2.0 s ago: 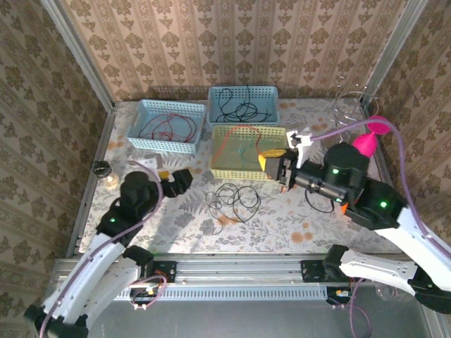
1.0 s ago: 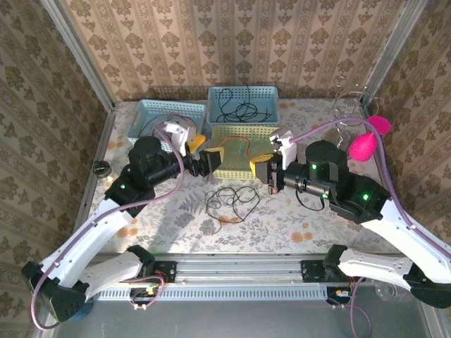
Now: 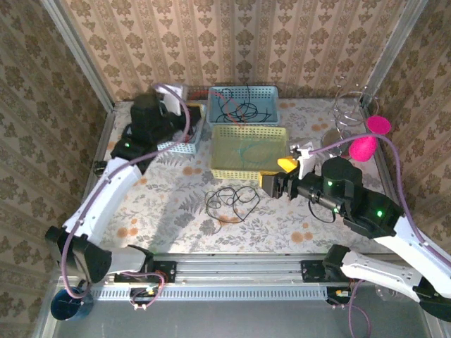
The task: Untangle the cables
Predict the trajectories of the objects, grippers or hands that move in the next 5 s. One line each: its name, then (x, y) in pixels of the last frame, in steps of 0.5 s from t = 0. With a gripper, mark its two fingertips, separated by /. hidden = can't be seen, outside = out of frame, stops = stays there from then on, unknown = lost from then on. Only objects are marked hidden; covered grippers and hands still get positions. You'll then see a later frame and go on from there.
red cable: (219, 101) (176, 88) (162, 139) (161, 144) (159, 143) (156, 136) (158, 121) (159, 105) (155, 86) (156, 103) (156, 113)
robot's left gripper: (200, 107)/(201, 107) (166, 90)/(167, 90) (153, 112)/(165, 107) (136, 108)/(151, 101) (147, 157)/(157, 151) (157, 146)/(158, 146) (163, 120)/(163, 120) (160, 118)/(161, 117) (145, 91)/(145, 90) (148, 109)/(148, 109) (155, 123)/(155, 123)
robot's right gripper: (261, 170)/(280, 160) (272, 184)/(290, 176) (275, 186)/(293, 180) (258, 191)/(274, 186) (249, 192)/(265, 186) (250, 192)/(266, 185) (251, 192)/(266, 186) (252, 193)/(268, 187) (250, 192)/(266, 186) stops

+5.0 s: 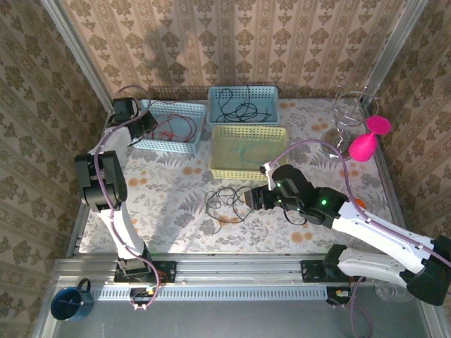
red cable: (156, 113) (155, 96) (153, 117) (163, 116) (166, 119) (167, 123) (167, 127) stops
thick black cable: (233, 204) (233, 204) (233, 204) (233, 204) (233, 204) (233, 204) (233, 204) (228, 206) (212, 204) (219, 203) (221, 203)
thin black cable: (223, 203) (223, 203) (223, 203) (223, 203) (223, 203) (223, 203) (223, 203) (219, 207) (221, 214) (228, 215) (230, 215)
robot's left gripper: (155, 123)/(155, 123) (144, 97)/(144, 96) (144, 120)/(145, 119) (155, 120)/(155, 120) (156, 124)/(161, 121) (132, 114)/(148, 105) (174, 178)/(187, 175) (179, 202)/(192, 200) (185, 198)/(199, 196) (189, 188)/(204, 189) (205, 194)/(217, 199)
robot's right gripper: (247, 192)/(263, 186) (245, 192)/(261, 186) (245, 194)/(260, 188) (246, 194)/(261, 189) (247, 194)/(263, 189) (247, 195)/(262, 189) (236, 201)/(250, 193) (236, 198)/(236, 198) (231, 191)/(232, 190) (239, 189)/(240, 189) (243, 189)/(244, 189)

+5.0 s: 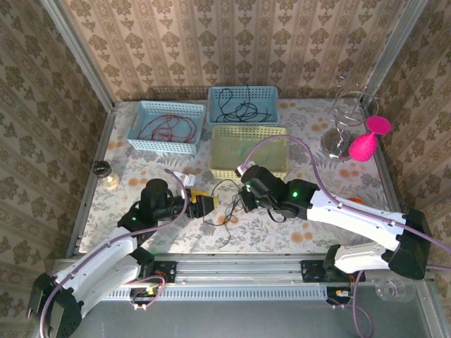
thick black cable: (221, 203) (225, 199) (225, 139) (231, 144) (231, 143) (192, 131) (171, 79) (213, 69) (238, 70) (240, 95) (243, 110)
thin black cable: (230, 215) (234, 213) (221, 154) (248, 169) (247, 155) (297, 168) (296, 197) (295, 203) stops
robot's left gripper: (208, 195)/(218, 200) (219, 196)/(219, 196) (211, 147)/(211, 148) (224, 137)/(225, 137) (219, 138)/(219, 138) (163, 104)/(164, 105) (143, 56)/(144, 57) (207, 45)/(207, 45) (231, 39)/(231, 39) (238, 88)/(239, 88) (222, 88)/(240, 93)
robot's right gripper: (244, 189)/(244, 189) (253, 190)/(261, 187) (269, 200)/(280, 197) (249, 175)/(272, 163) (258, 149)/(259, 149) (302, 171)/(303, 171) (303, 190)/(304, 190) (293, 194)/(294, 194) stops

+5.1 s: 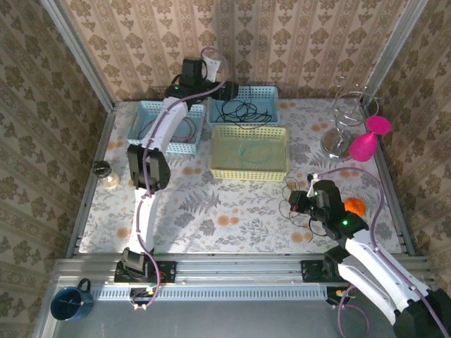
thin black cable: (295, 204) (293, 201) (289, 196) (258, 152) (247, 77) (244, 105) (243, 108) stops
robot's left gripper: (219, 84)/(238, 88) (188, 72)/(212, 79) (180, 178)/(202, 181) (166, 186)/(188, 185) (158, 190)/(181, 188) (160, 192)/(182, 191) (152, 178)/(178, 176) (147, 170)/(175, 174) (135, 177)/(161, 177) (136, 164)/(160, 164) (136, 157)/(160, 158)
robot's right gripper: (291, 194)/(292, 194) (295, 195)/(296, 195) (289, 194)/(290, 194) (266, 156)/(267, 156) (246, 71)/(247, 71) (248, 88)/(260, 94) (255, 116)/(281, 117) (284, 169)/(310, 165) (293, 173)/(320, 166) (298, 167)/(323, 164) (301, 153)/(325, 152)

